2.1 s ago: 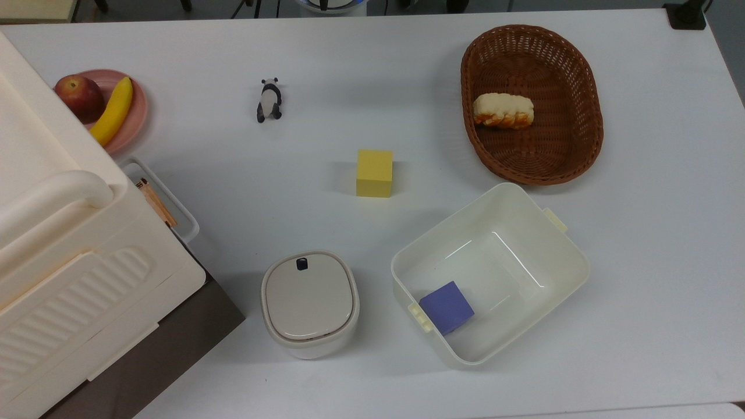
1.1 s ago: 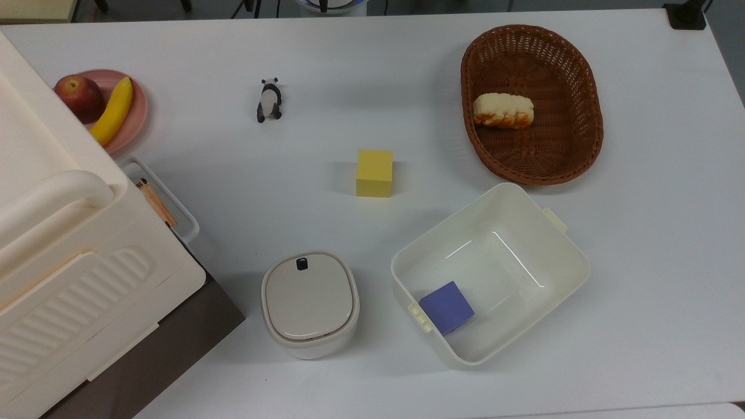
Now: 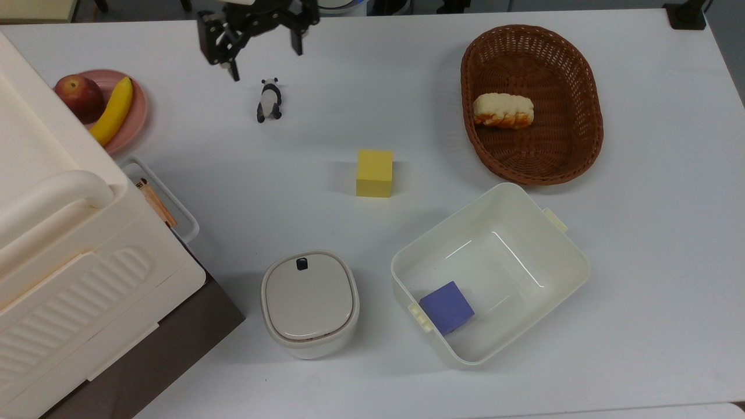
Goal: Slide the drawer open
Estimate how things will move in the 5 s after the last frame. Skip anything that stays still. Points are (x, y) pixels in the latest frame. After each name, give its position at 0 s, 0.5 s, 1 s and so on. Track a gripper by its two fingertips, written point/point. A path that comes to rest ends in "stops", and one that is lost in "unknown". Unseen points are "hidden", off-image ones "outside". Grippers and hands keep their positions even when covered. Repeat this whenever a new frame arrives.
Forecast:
gripper: (236, 76)/(294, 54) (203, 111)/(254, 82) (188, 155)/(240, 128) (179, 173)/(231, 146) (166, 186)/(218, 160) (162, 188)/(213, 162) (155, 195)/(206, 170) stops

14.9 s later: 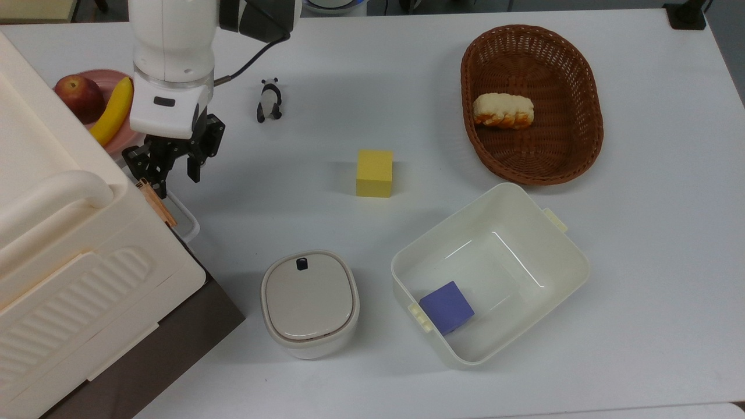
wooden drawer with white handle: (91, 255) (91, 255) (92, 254) (93, 252) (94, 251) (95, 251) (97, 249) (97, 249) (98, 248) (101, 245) (110, 237)
gripper: (161, 193)/(193, 179) (161, 193)/(191, 180) (161, 192)/(188, 180) (162, 191)/(181, 183) (163, 191)/(180, 183) (163, 190)/(177, 184) (165, 189)/(172, 186) (165, 189)/(172, 186) (165, 188)/(172, 185) (167, 185)/(174, 182) (178, 178)/(184, 175)

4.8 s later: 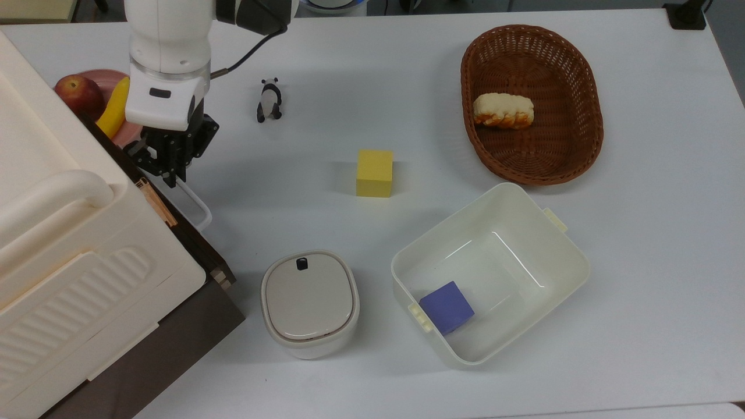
wooden drawer with white handle: (104, 242) (117, 232) (125, 224) (133, 214) (145, 201) (157, 192) stops
gripper: (172, 182)/(178, 180) (185, 172)/(191, 169) (193, 166)/(199, 163) (200, 158)/(206, 155) (210, 145)/(216, 142) (227, 134)/(232, 131) (229, 136)/(234, 132) (221, 123)/(229, 119) (234, 110)/(248, 104) (284, 56)/(346, 57) (286, 64)/(349, 70)

